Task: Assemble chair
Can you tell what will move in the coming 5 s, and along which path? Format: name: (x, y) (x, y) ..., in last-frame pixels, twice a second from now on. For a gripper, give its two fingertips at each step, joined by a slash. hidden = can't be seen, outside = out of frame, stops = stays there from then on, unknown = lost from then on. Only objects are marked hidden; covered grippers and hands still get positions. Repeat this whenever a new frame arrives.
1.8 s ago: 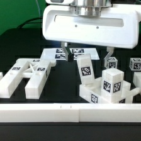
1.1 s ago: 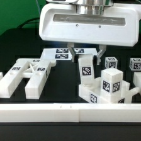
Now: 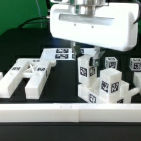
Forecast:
white chair leg: (87, 71) (88, 72) (89, 72) (89, 72) (89, 72) (89, 72) (89, 72) (87, 73) (86, 74) (88, 74) (90, 75)
gripper: (81, 62)/(92, 65) (83, 63)/(88, 66) (84, 62)/(88, 66) (79, 60)/(98, 67) (75, 61)/(102, 66) (74, 62)/(103, 65) (74, 64)/(99, 65) (80, 63)/(93, 65) (79, 64)/(90, 67) (82, 64)/(89, 68) (86, 64)/(89, 68)

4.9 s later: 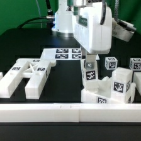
white chair seat with one leg: (108, 91) (108, 91) (108, 91) (108, 91) (108, 91) (107, 91) (106, 91) (106, 91) (107, 91) stops
gripper: (86, 64)/(89, 68) (83, 62)/(95, 70) (80, 63)/(105, 69) (78, 64)/(107, 68) (75, 65)/(105, 67) (82, 66)/(96, 66) (83, 65)/(96, 67) (84, 65)/(95, 68) (88, 64)/(95, 68) (90, 64)/(95, 69) (84, 64)/(103, 71)

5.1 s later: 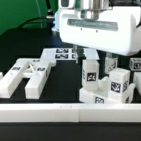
white chair leg: (91, 75) (91, 75) (91, 75) (90, 75) (89, 76) (88, 76) (90, 77) (92, 77) stops
gripper: (83, 65)/(104, 71) (78, 66)/(106, 71) (75, 67)/(105, 69) (77, 67)/(101, 68) (83, 67)/(97, 68) (82, 67)/(94, 70) (86, 67)/(92, 71) (86, 67)/(93, 72) (83, 66)/(104, 73) (79, 68)/(107, 73) (77, 69)/(107, 71)

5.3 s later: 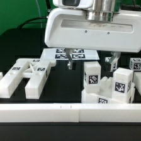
white chair leg: (92, 77) (91, 77) (91, 78) (92, 77) (93, 77) (94, 78) (97, 78) (97, 78) (97, 78) (97, 78) (94, 77)
white chair seat with one leg: (108, 91) (107, 92) (106, 92) (108, 91) (109, 91) (111, 91) (113, 92) (113, 92) (113, 92) (113, 92) (110, 91)
gripper: (76, 69)/(105, 70) (83, 69)/(98, 70) (84, 69)/(98, 70) (87, 68)/(97, 71) (90, 68)/(97, 72) (96, 68)/(97, 72) (102, 69)/(98, 74) (98, 68)/(103, 76) (91, 68)/(107, 76) (83, 69)/(110, 75) (82, 70)/(107, 74)

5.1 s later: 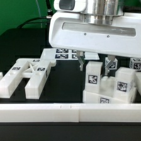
gripper: (85, 71)/(104, 74) (88, 71)/(101, 74) (90, 72)/(99, 75) (92, 71)/(96, 75) (94, 70)/(97, 77) (89, 69)/(101, 78) (84, 69)/(105, 77) (81, 70)/(109, 76) (80, 71)/(110, 75) (88, 72)/(101, 73) (90, 71)/(102, 74)

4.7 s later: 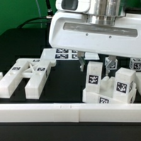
white chair leg: (94, 77) (94, 77) (90, 76) (91, 78) (91, 78) (91, 78) (91, 78) (89, 78) (83, 77) (87, 80) (91, 85)
white chair seat with one leg: (110, 91) (111, 91) (108, 91) (108, 91) (108, 91) (108, 91) (108, 91) (105, 91) (100, 88) (105, 83) (110, 76)
gripper: (88, 72)/(101, 73) (89, 70)/(101, 74) (86, 68)/(97, 74) (87, 62)/(108, 71) (89, 59)/(111, 67) (87, 68)/(108, 77) (87, 76)/(108, 86) (82, 79)/(102, 90) (85, 83)/(96, 88) (86, 82)/(96, 87) (88, 62)/(101, 66)

